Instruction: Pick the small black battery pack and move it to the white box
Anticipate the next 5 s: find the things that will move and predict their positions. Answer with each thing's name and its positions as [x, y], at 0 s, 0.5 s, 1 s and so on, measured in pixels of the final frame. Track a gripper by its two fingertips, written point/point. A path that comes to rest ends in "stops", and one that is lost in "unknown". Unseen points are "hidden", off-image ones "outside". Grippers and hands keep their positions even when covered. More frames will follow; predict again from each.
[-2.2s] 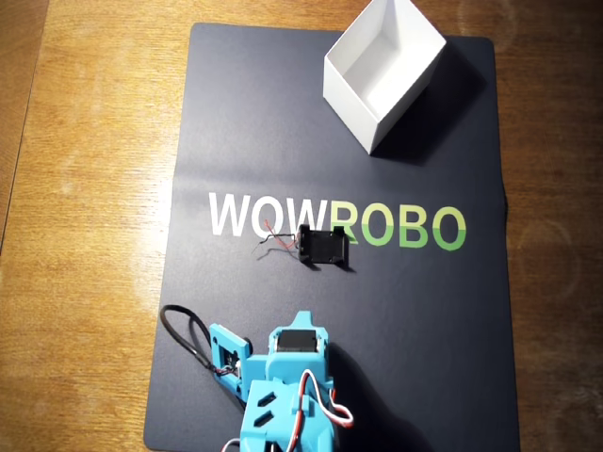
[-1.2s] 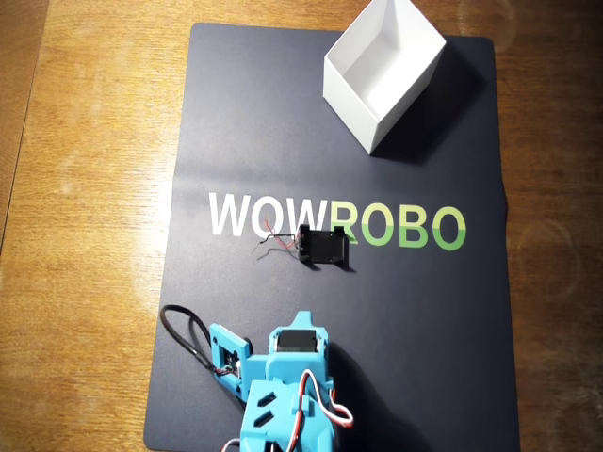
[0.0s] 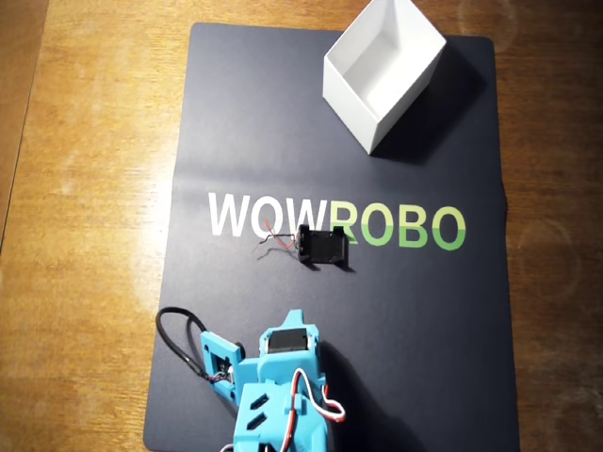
blue robot gripper: [296, 310]/[296, 316] [296, 307]/[296, 313] [295, 292]/[295, 299] [298, 256]/[298, 269] [320, 226]/[318, 258] [333, 219]/[330, 264] [333, 224]/[332, 274] [335, 226]/[333, 273] [332, 226]/[330, 273] [324, 224]/[325, 270] [325, 220]/[326, 266]

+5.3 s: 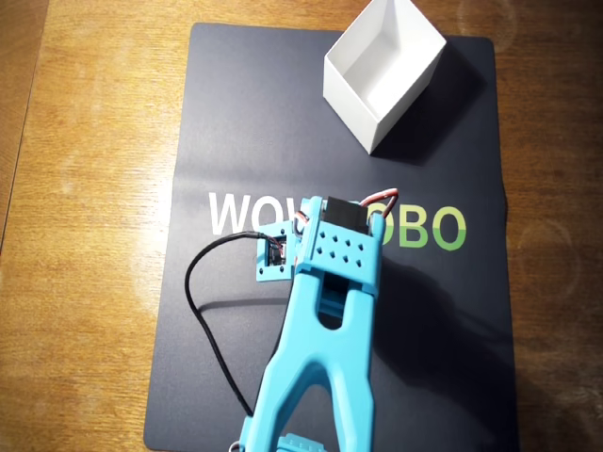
blue robot gripper: [325, 220]/[326, 266] [332, 221]/[331, 264] [336, 222]/[333, 264] [335, 226]/[332, 264] [334, 229]/[331, 264] [336, 226]/[332, 260] [339, 220]/[335, 254] [337, 216]/[334, 250] [335, 214]/[332, 248] [329, 198]/[329, 231] [326, 145]/[329, 175]

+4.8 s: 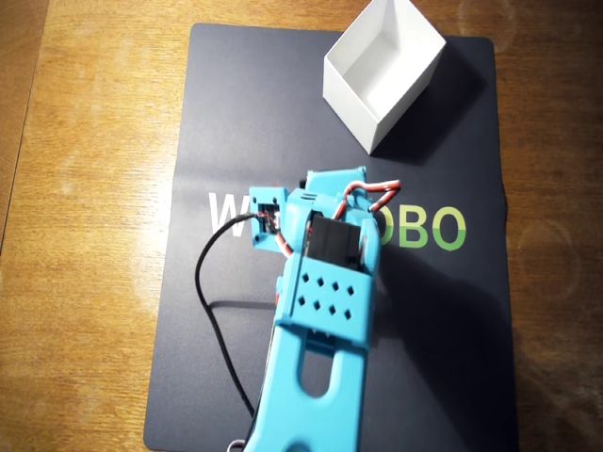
small black battery pack: [322, 197] [327, 102] hidden hidden [420, 13] [413, 38] [402, 52] [388, 48] hidden [401, 76] [401, 76]
blue robot gripper: [327, 181]/[330, 213] [324, 91]/[327, 119] outside outside [422, 6]/[418, 30] [414, 28]/[411, 56] [402, 41]/[401, 70] [387, 39]/[388, 68] [385, 43]/[385, 80] [386, 43]/[387, 91] [348, 128]/[346, 175]

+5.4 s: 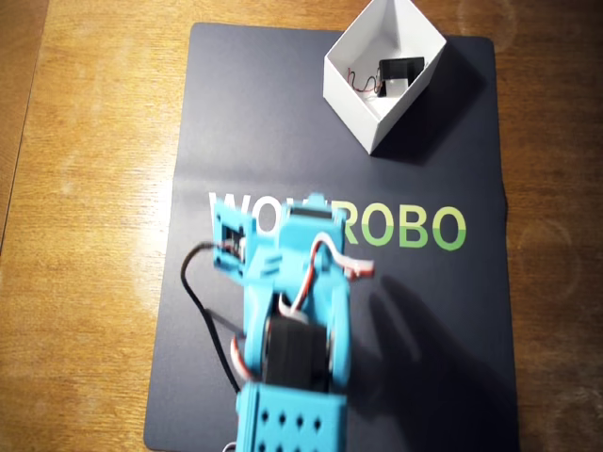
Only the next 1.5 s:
blue robot gripper: [318, 195]/[314, 241] [307, 268]/[304, 293] [298, 299]/[297, 310] [299, 310]/[298, 317]

